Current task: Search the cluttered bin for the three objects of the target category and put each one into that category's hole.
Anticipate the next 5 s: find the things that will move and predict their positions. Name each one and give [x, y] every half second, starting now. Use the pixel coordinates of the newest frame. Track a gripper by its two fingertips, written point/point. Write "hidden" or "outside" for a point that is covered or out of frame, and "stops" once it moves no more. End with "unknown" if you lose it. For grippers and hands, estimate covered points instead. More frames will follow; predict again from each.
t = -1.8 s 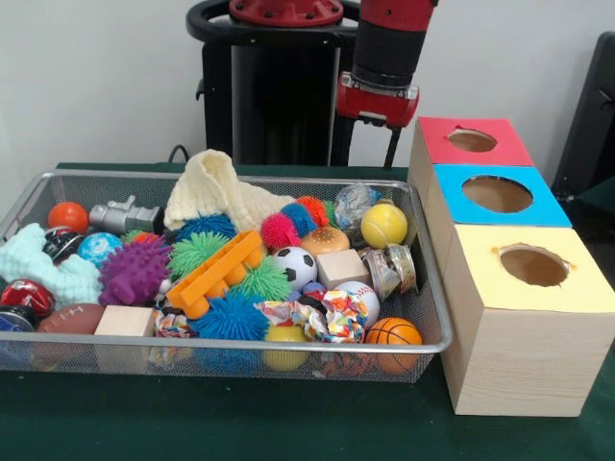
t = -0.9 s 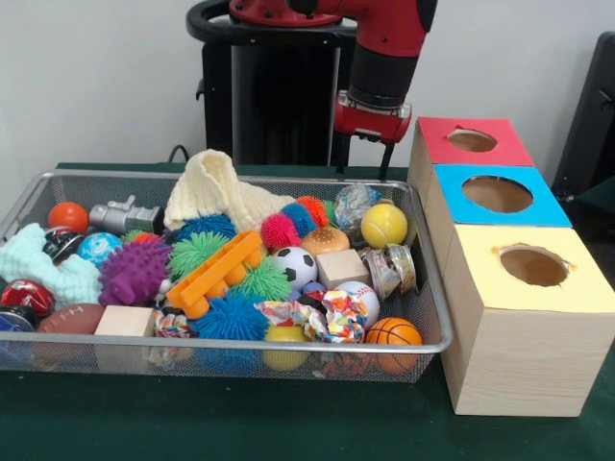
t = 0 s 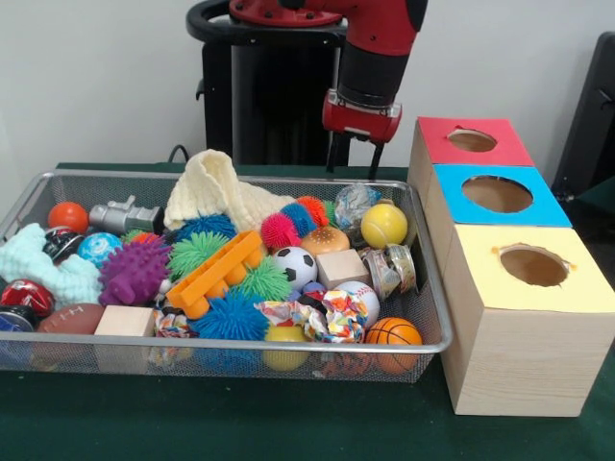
crumpled silver-blue wrapper: [357, 206] [357, 206] [357, 206] [357, 206] [355, 205] [351, 205] [347, 205] stops
gripper: [359, 180]/[332, 174] [355, 171]/[327, 164] [357, 188]/[328, 181] [359, 214]/[328, 206] [368, 229]/[337, 222] [373, 232]/[343, 225] [373, 232]/[342, 225] [366, 240]/[336, 233] [363, 242]/[333, 236] [361, 239]/[331, 232] [369, 235]/[338, 229]

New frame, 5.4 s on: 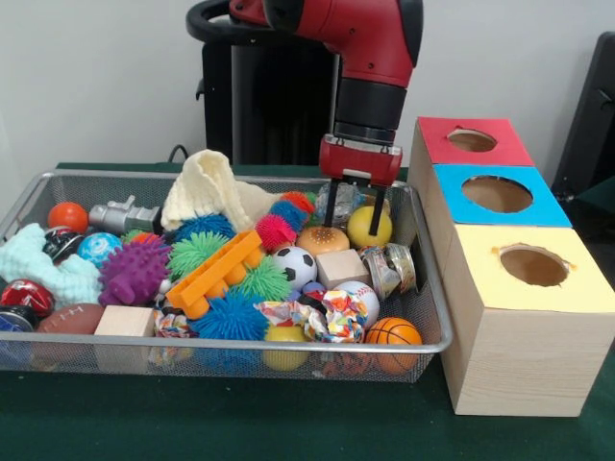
yellow tennis ball: [370, 228] [348, 224] [362, 229] [372, 231] stops
crumpled silver-blue wrapper: [338, 203] [311, 196] [321, 197] [327, 198] stops
multicolored spiky caterpillar toy: [287, 217] [261, 213] [269, 215] [274, 216] [275, 215] [276, 216] [278, 217] stops
cream knitted cloth: [215, 195] [196, 194] [199, 195] [201, 195] stops
gripper: [360, 233]/[330, 228] [334, 223]/[305, 218] [334, 214]/[304, 209] [329, 205]/[301, 200] [329, 205]/[300, 201] [308, 202]/[308, 202] [307, 202]/[307, 202] [310, 192]/[310, 192] [325, 163]/[325, 163] [325, 143]/[323, 142] [334, 144]/[311, 137]

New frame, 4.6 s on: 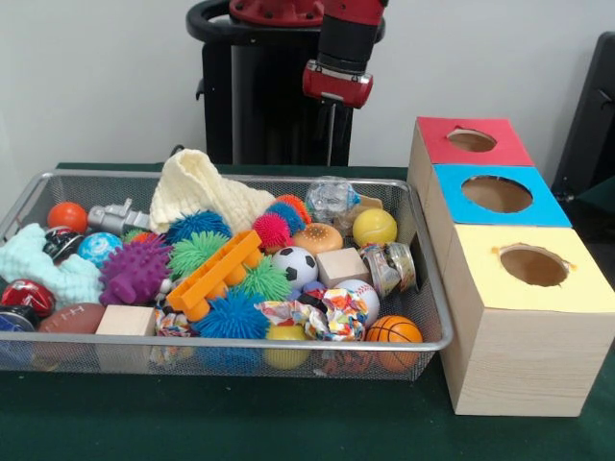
gripper: [326, 143]/[321, 141] [335, 142]/[311, 136] [336, 134]/[312, 127] [325, 135]/[301, 128] [321, 158]/[297, 150] [326, 179]/[301, 170] [336, 202]/[311, 194] [336, 205]/[311, 196] [337, 193]/[311, 184] [341, 179]/[315, 169] [349, 177]/[323, 167]

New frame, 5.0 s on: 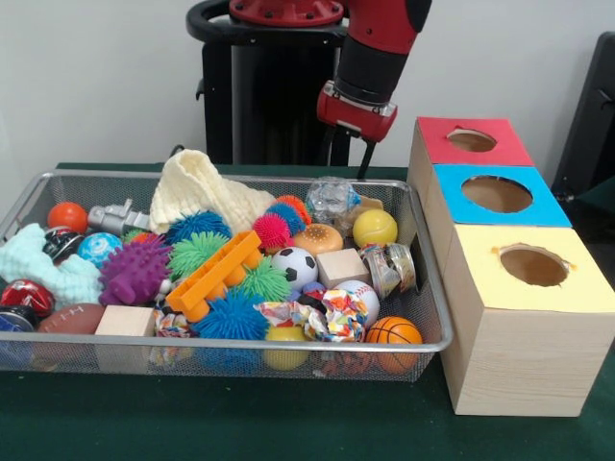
multicolored spiky caterpillar toy: [281, 219] [281, 219] [281, 219] [281, 219] [281, 219] [281, 219] [281, 219] [281, 220] [303, 222] [304, 218] [292, 223]
toy hamburger: [317, 241] [317, 241] [317, 241] [317, 241] [317, 241] [317, 241] [317, 241] [317, 241] [332, 240] stops
gripper: [349, 177]/[323, 167] [347, 179]/[321, 170] [340, 179]/[314, 169] [350, 171]/[323, 162] [358, 184]/[329, 175] [335, 196]/[306, 186] [275, 212]/[247, 200] [286, 231]/[258, 219] [339, 244]/[310, 234] [345, 234]/[316, 226] [287, 200]/[261, 190]

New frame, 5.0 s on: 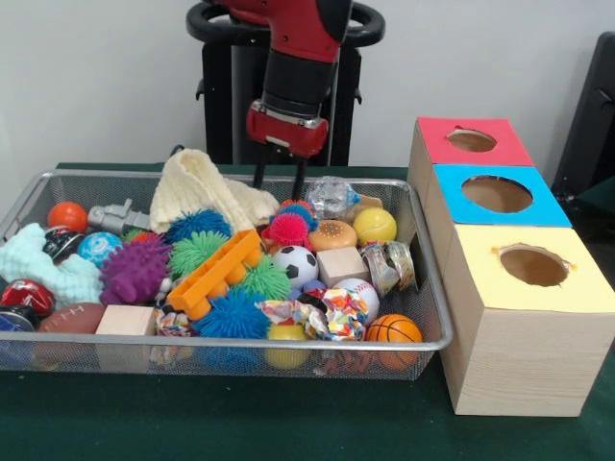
multicolored spiky caterpillar toy: [292, 223] [292, 222] [292, 222] [292, 222] [292, 222] [292, 222] [292, 222] [292, 223] [287, 223] [264, 222] [255, 223]
cream knitted cloth: [206, 195] [206, 195] [206, 195] [206, 195] [206, 195] [206, 195] [206, 195] [206, 195] [204, 195] [194, 194] [191, 194]
gripper: [287, 200]/[261, 190] [271, 193]/[246, 184] [282, 195]/[256, 187] [306, 196]/[280, 188] [316, 199]/[290, 190] [314, 204]/[288, 194] [304, 217]/[281, 206] [302, 224]/[279, 212] [297, 225]/[275, 212] [269, 223]/[249, 210] [261, 221]/[241, 210]

